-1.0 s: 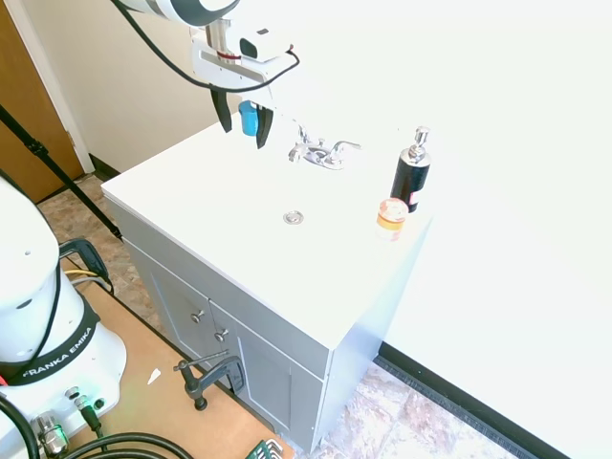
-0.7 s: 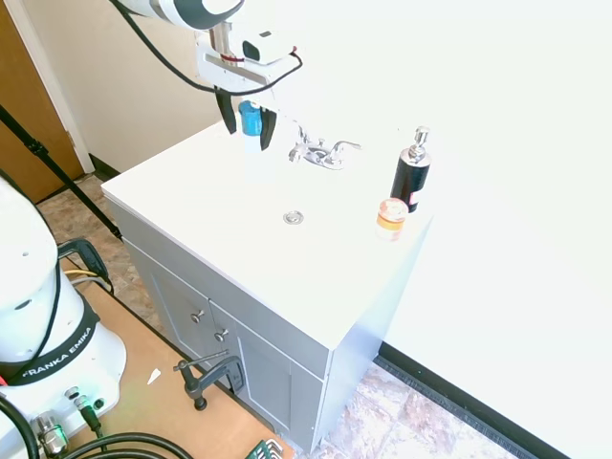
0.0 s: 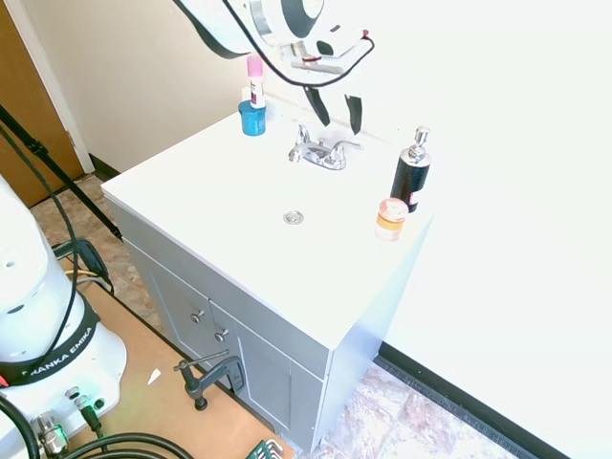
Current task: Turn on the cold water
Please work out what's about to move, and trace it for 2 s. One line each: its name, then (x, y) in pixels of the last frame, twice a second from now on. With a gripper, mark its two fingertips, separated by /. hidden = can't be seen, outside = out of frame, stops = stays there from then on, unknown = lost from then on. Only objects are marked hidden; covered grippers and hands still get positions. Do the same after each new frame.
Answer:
robot gripper: (326, 126)/(356, 135) (351, 138)/(380, 144) (361, 141)/(391, 145) (353, 150)/(383, 155) (348, 156)/(379, 161)

